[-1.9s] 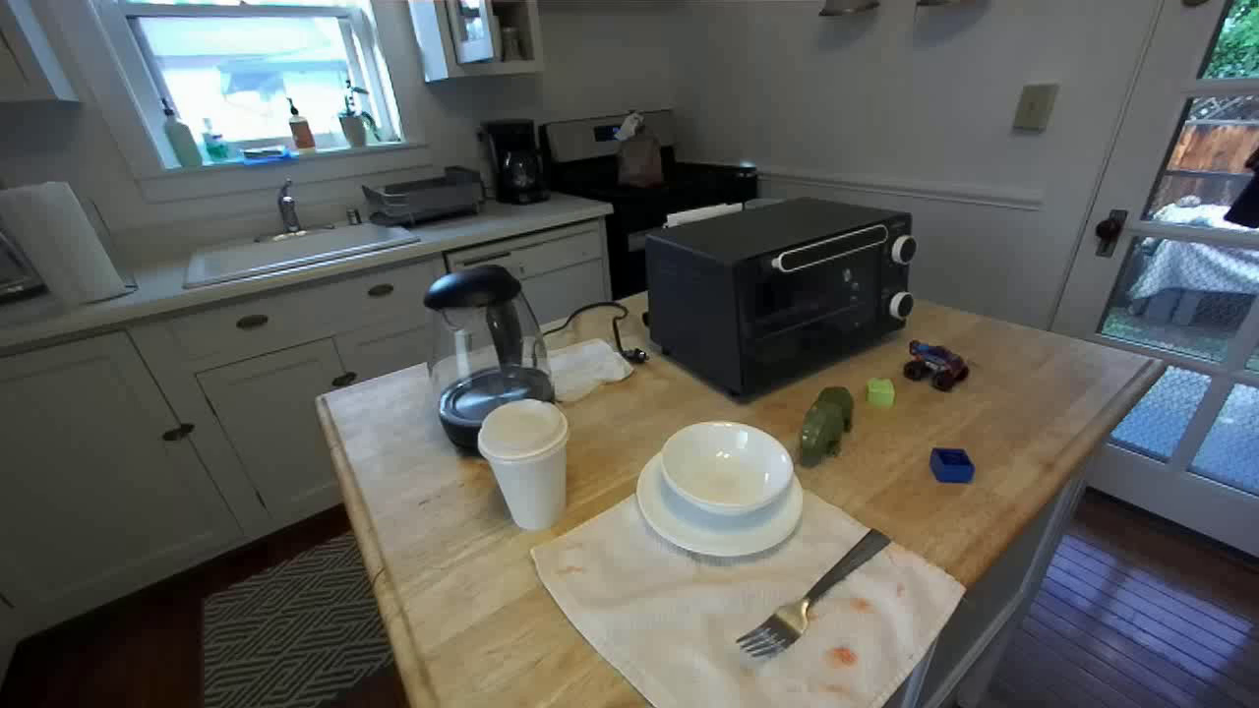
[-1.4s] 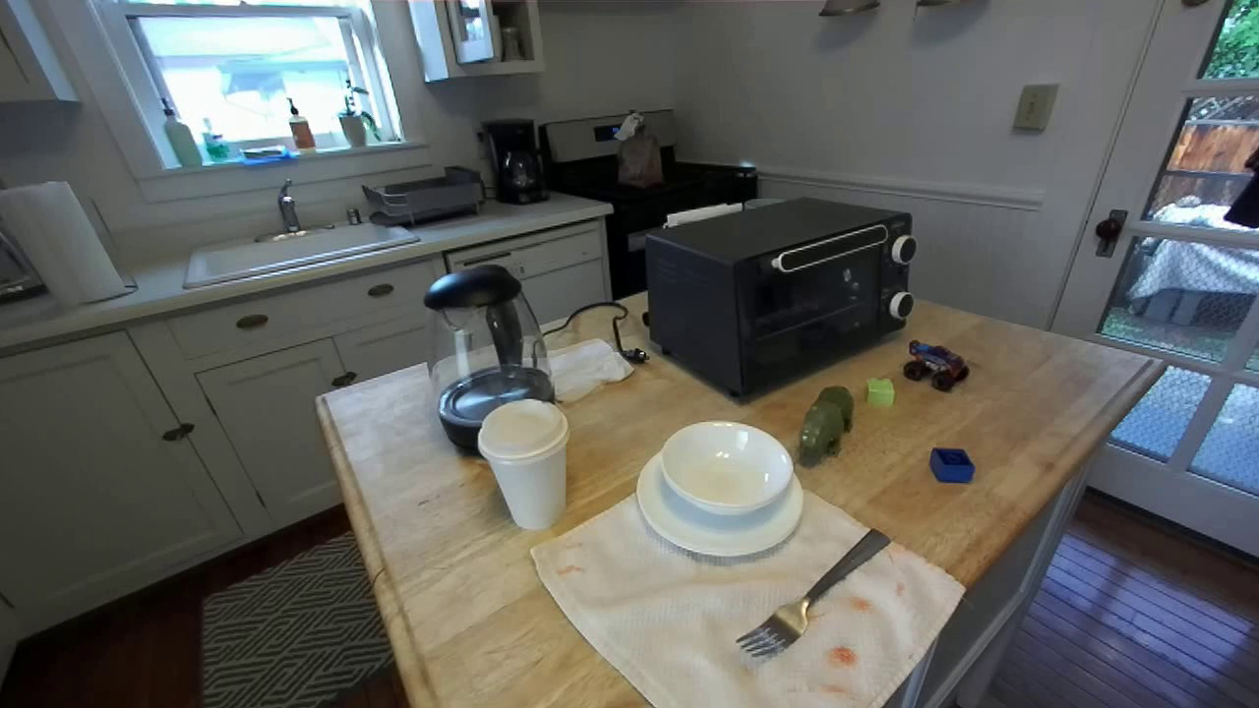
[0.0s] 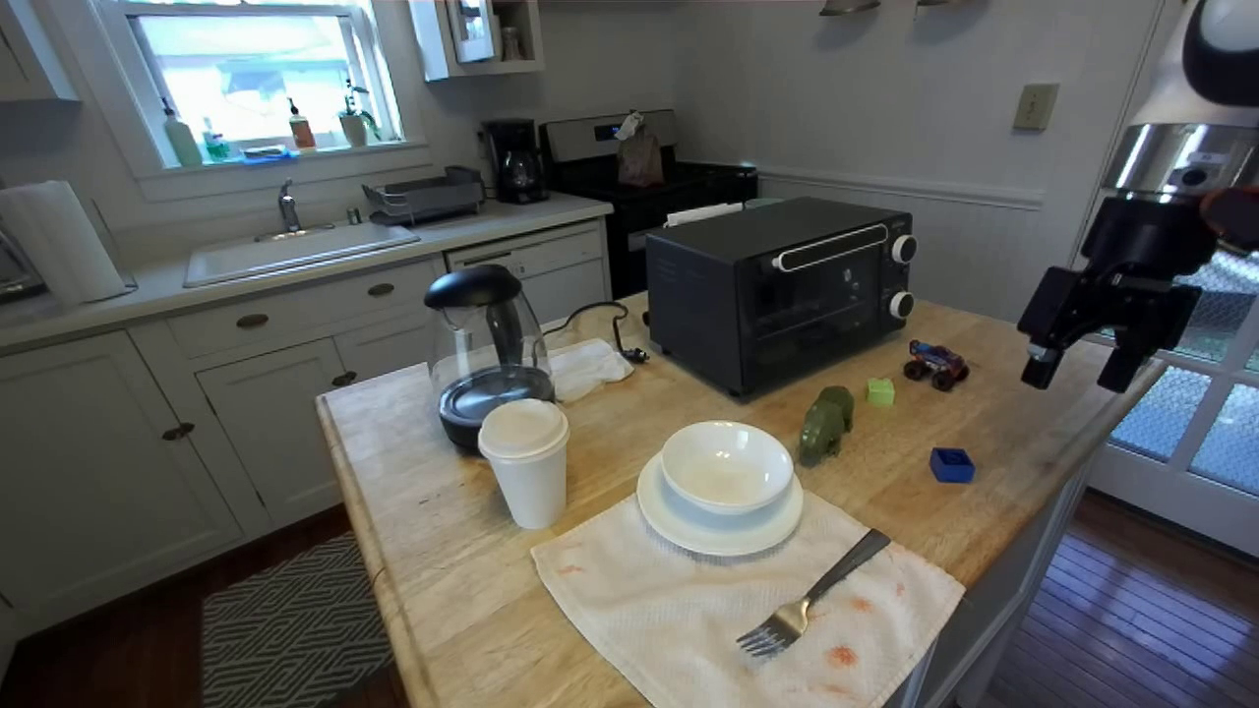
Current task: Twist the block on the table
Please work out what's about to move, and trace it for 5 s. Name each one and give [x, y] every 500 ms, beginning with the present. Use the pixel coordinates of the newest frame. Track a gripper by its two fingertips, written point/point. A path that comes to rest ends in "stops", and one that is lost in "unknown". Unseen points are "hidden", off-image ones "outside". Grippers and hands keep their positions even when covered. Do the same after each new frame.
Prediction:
gripper: [1108, 389]/[1037, 386] [1089, 423]/[1020, 428] [1085, 425]/[1016, 429] [1041, 434]/[968, 432] [1009, 446]/[933, 443] [1013, 441]/[935, 435] [1012, 449]/[930, 439] [1002, 455]/[919, 442] [988, 461]/[919, 448] [990, 461]/[911, 447] [986, 468]/[916, 456]

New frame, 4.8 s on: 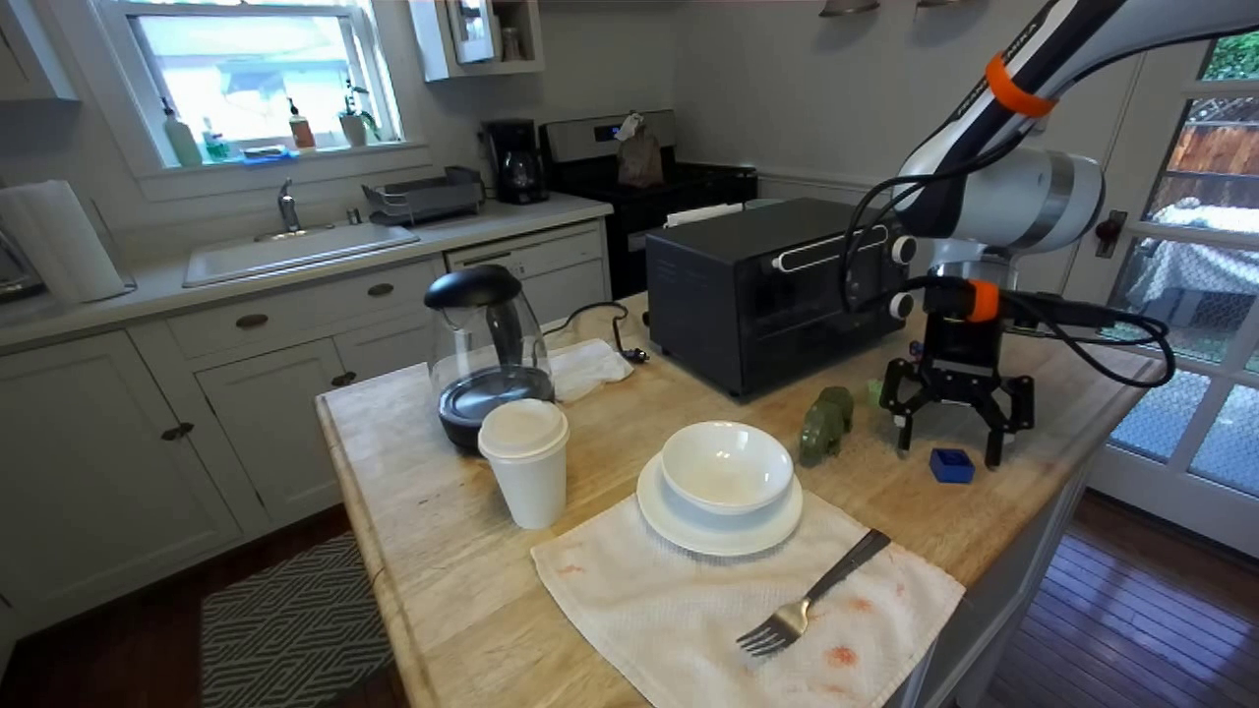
blue block: [952, 466] [952, 466] [944, 461] [939, 455] [948, 445] [960, 433] [970, 423] [970, 420] [970, 419] hidden hidden
gripper: [991, 465]/[909, 450] [974, 472]/[929, 464] [962, 467]/[928, 461] [955, 460]/[921, 453] [959, 456]/[925, 450] [963, 445]/[930, 439] [985, 421]/[952, 416] stops

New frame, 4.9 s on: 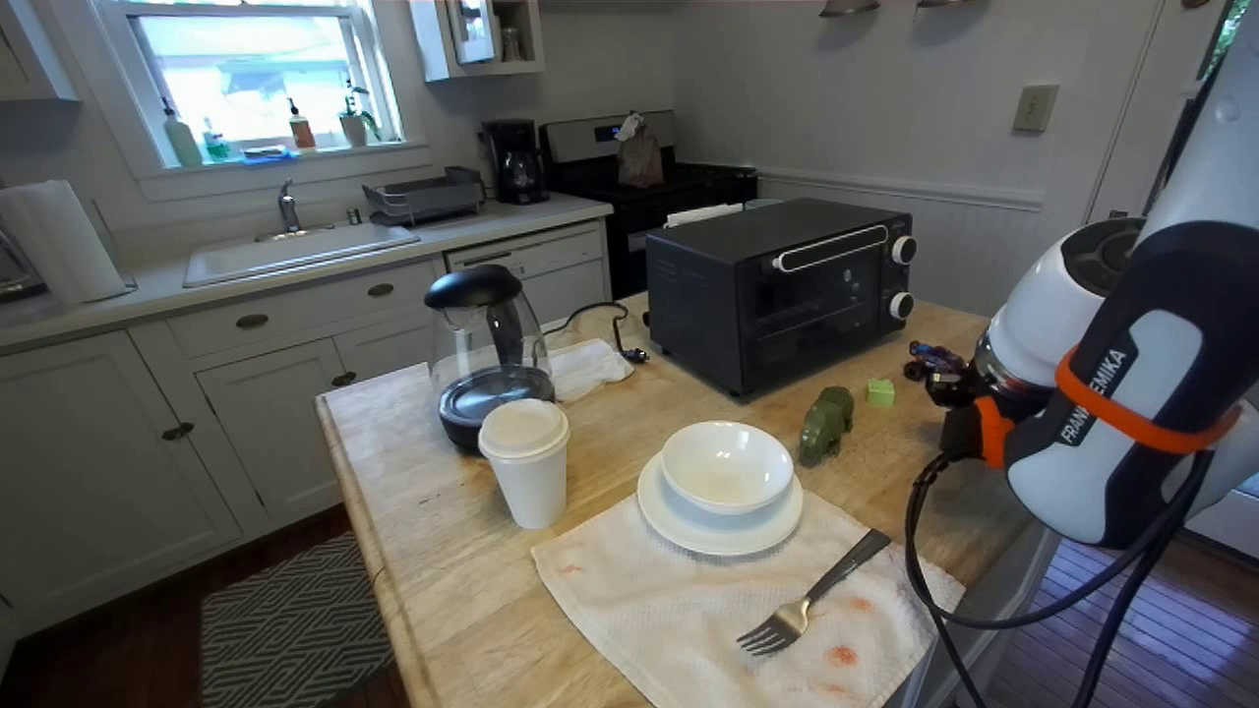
gripper: [988, 419]/[956, 413] [989, 420]/[956, 415] [1002, 424]/[947, 417] [1019, 422]/[937, 412] [1018, 405]/[936, 400] [1019, 400]/[937, 395] [1023, 399]/[941, 394] [1016, 395]/[936, 392] [1012, 393]/[933, 393] [1009, 394]/[931, 392] [1000, 405]/[923, 400]

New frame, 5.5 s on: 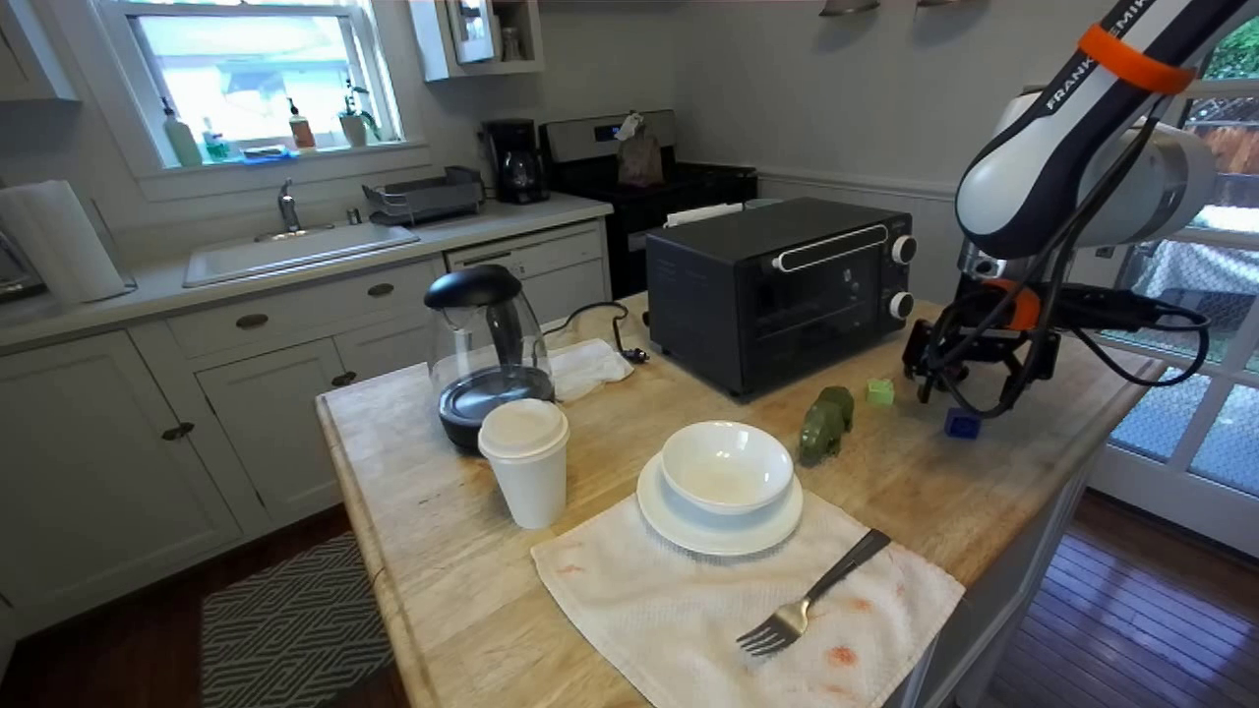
blue block: [962, 423] [962, 423] [962, 423] [962, 423] [960, 426] [953, 430] [949, 416] [944, 395] hidden hidden hidden
gripper: [1003, 406]/[927, 400] [1009, 408]/[934, 403] [1001, 419]/[930, 416] [977, 429]/[945, 428] [971, 431]/[941, 430] [963, 435]/[932, 434] [963, 429]/[932, 427] [954, 396]/[923, 393] [956, 394]/[925, 392] [963, 392]/[932, 389] [974, 405]/[943, 401]

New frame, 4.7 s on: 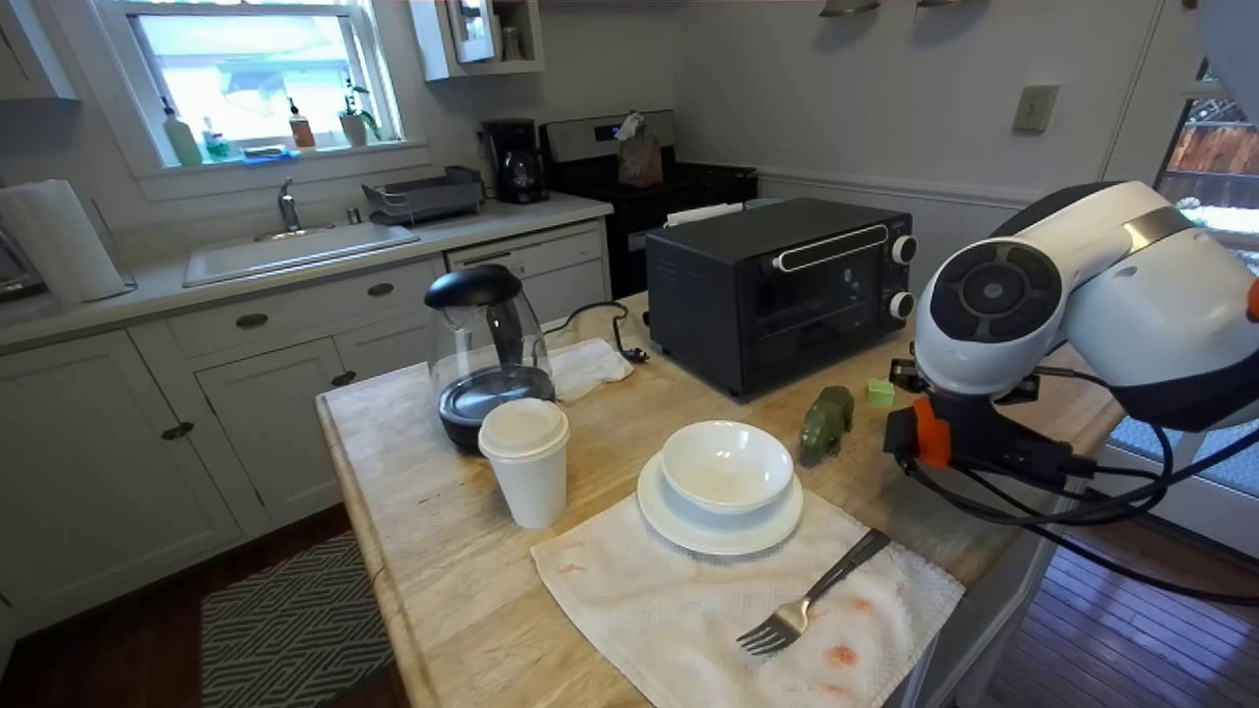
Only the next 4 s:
gripper: [968, 399]/[936, 395] [982, 410]/[950, 406] [987, 419]/[955, 414] [1001, 425]/[937, 414] [1009, 402]/[928, 390] [1042, 382]/[960, 380] [1056, 390]/[971, 390] [1025, 368]/[941, 365] [1022, 351]/[938, 348]

